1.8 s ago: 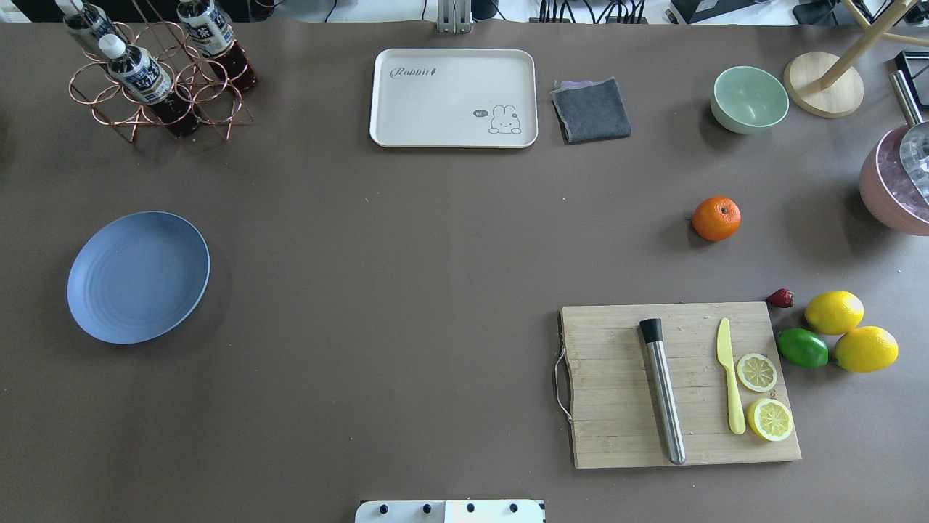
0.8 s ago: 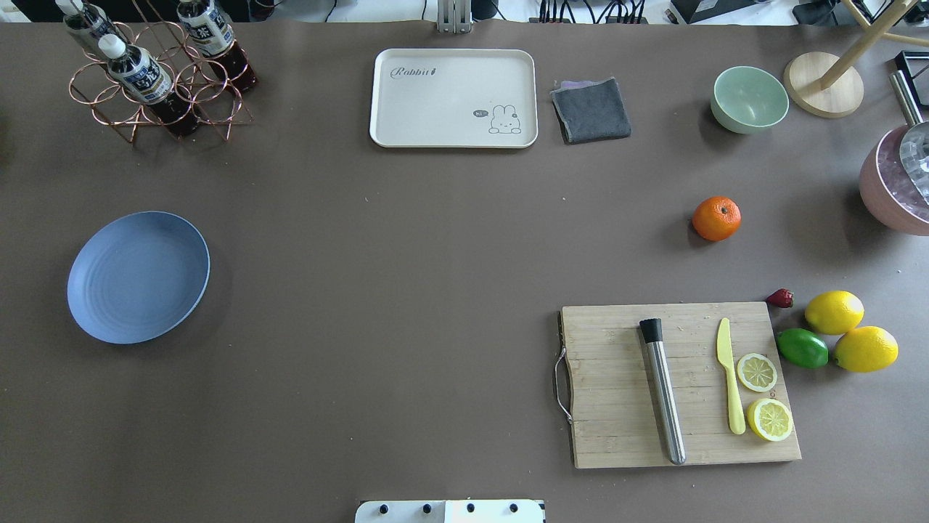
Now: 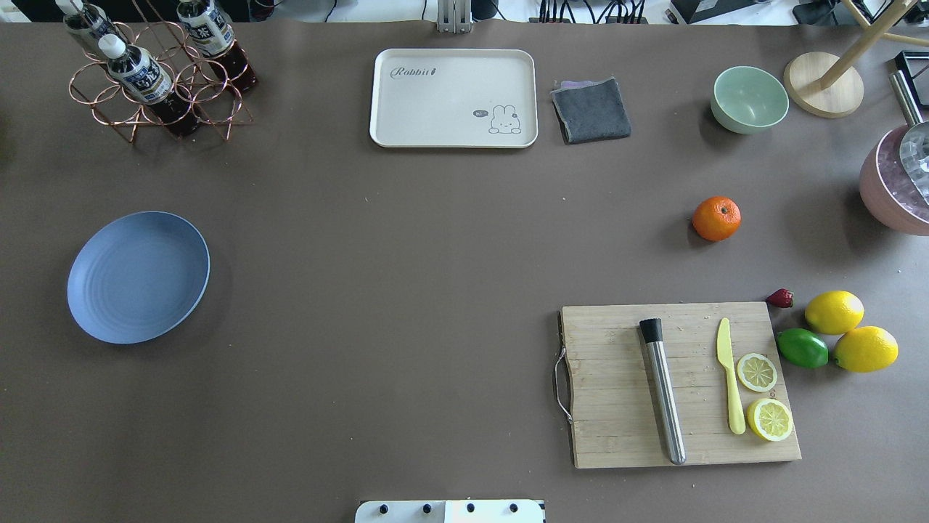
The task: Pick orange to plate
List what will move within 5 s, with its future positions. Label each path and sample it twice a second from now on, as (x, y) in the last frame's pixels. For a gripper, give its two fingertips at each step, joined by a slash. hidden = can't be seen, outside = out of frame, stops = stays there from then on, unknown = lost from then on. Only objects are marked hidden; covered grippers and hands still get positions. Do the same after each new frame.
blue plate: (139, 278) (139, 278) (139, 278) (139, 278) (139, 278) (139, 278) (139, 278) (147, 279) (188, 244) (261, 214) (366, 221)
robot's left gripper: outside outside outside outside (3, 236)/(47, 246) (82, 250)/(118, 257) (96, 257)/(123, 263) (105, 265)/(117, 268) (118, 257)/(120, 257) (212, 230)/(214, 229) (332, 247)/(334, 247)
robot's right gripper: outside outside outside outside (866, 202)/(926, 203) (844, 204)/(903, 206) stops

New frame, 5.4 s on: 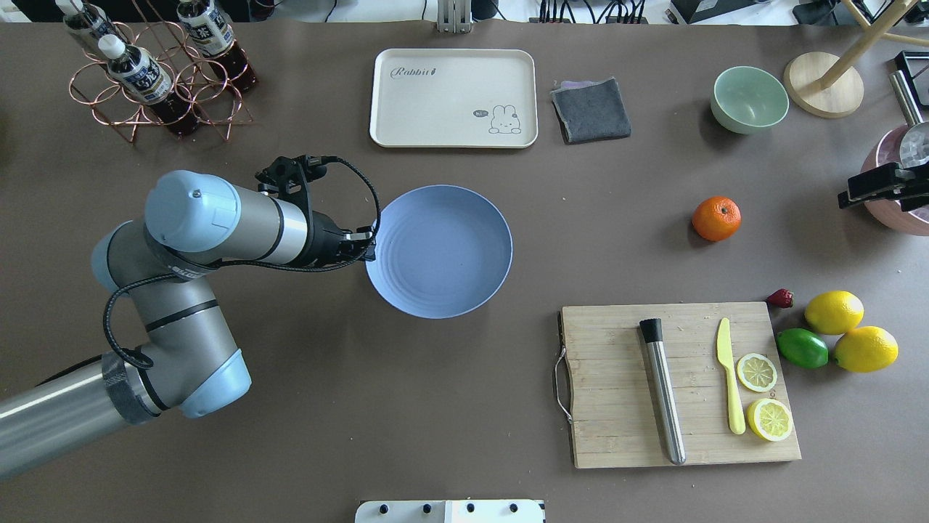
blue plate: (438, 251) (459, 259) stops
orange: (716, 218) (716, 218) (716, 218) (716, 218) (716, 218) (716, 218) (716, 218) (715, 218) (689, 213) (571, 216) (503, 228)
robot's left gripper: (387, 274)/(389, 273) (395, 274)/(397, 274) (346, 243)/(383, 240) (172, 166)/(214, 168) outside outside outside outside outside outside outside
robot's right gripper: (842, 202)/(902, 204) (838, 199)/(898, 200) (818, 187)/(877, 186) (772, 176)/(828, 173) (744, 171)/(799, 168) (711, 183)/(766, 181) (690, 203)/(740, 201) (687, 215)/(735, 213) (670, 211)/(709, 211) (547, 207)/(590, 217) (457, 237)/(495, 253)

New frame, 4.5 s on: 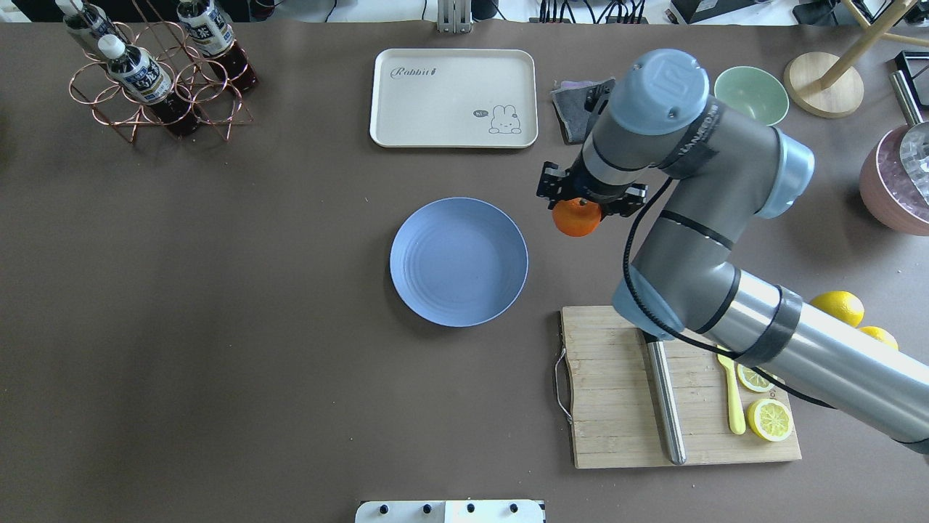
orange: (576, 215) (507, 227) (484, 239) (467, 252) (451, 263) stops
robot's right gripper: (557, 206)/(600, 215) (459, 234)/(498, 250) (442, 256)/(479, 270) (438, 255)/(475, 269) (427, 230)/(477, 247) (512, 169)/(568, 181) (720, 147)/(782, 144) (928, 167)/outside outside outside outside

